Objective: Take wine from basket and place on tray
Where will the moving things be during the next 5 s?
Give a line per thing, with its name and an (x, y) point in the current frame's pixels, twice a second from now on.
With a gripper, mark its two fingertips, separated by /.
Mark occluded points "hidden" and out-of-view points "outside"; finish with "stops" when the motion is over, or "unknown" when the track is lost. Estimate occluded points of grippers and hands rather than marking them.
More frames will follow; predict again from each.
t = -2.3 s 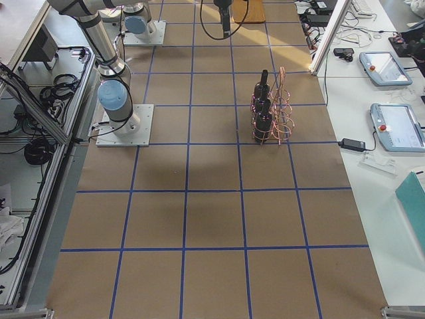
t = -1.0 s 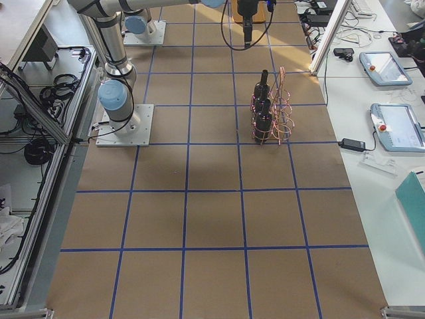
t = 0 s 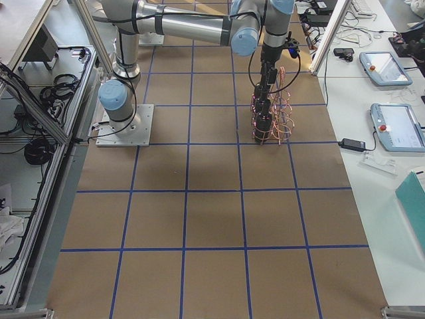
dark wine bottle: (262, 109) (262, 109) (262, 109) (262, 109) (262, 109) (262, 101) (262, 92) (249, 83) (240, 73) (234, 62) (228, 52)
robot's right gripper: (263, 74)/(267, 88) (262, 84)/(266, 98) (265, 87)/(268, 101) (264, 89)/(268, 101) (264, 93)/(266, 99) (266, 91)/(267, 96) (265, 73)/(266, 78) (252, 61)/(253, 66) (240, 57)/(239, 62) (234, 45)/(233, 49) (228, 34)/(227, 38)

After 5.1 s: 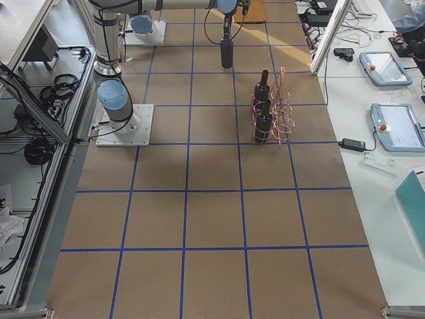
dark wine bottle: (227, 50) (228, 43) (228, 36) stops
robot's right gripper: (228, 33)/(227, 36) (228, 25)/(227, 29) (229, 17)/(228, 21) (227, 16)/(227, 20) (225, 18)/(224, 22) (225, 18)/(225, 22) (225, 18)/(225, 22) (225, 15)/(224, 22) (225, 6)/(224, 16) (226, 13)/(224, 24) (221, 28)/(219, 41)

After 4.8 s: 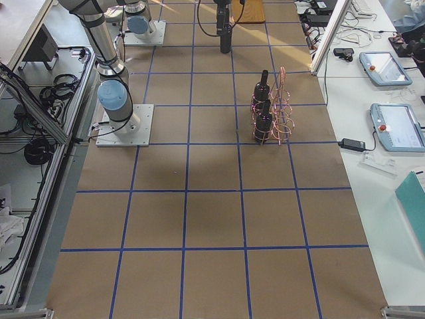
robot's left gripper: outside outside (224, 1)/(223, 9) (223, 8)/(223, 16) (223, 13)/(222, 19) (223, 18)/(223, 18) (223, 16)/(223, 17) (226, 10)/(226, 17) (227, 11)/(227, 17) stops
robot's right gripper: (221, 21)/(220, 34) (221, 37)/(218, 50) (230, 37)/(228, 51) (241, 34)/(239, 47) (243, 33)/(241, 46) (248, 31)/(247, 44) (248, 31)/(247, 44) (245, 35)/(244, 48) stops

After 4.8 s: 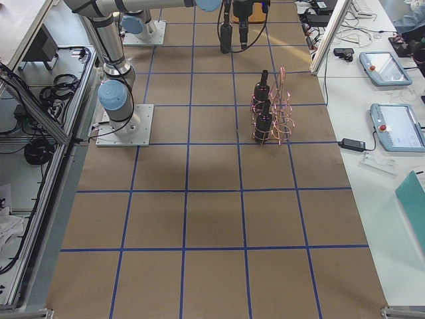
dark wine bottle: (226, 37) (229, 25) (232, 15) hidden hidden hidden hidden hidden hidden hidden hidden
robot's left gripper: (226, 13)/(226, 17) (227, 12)/(227, 15) outside outside outside outside outside outside outside outside outside

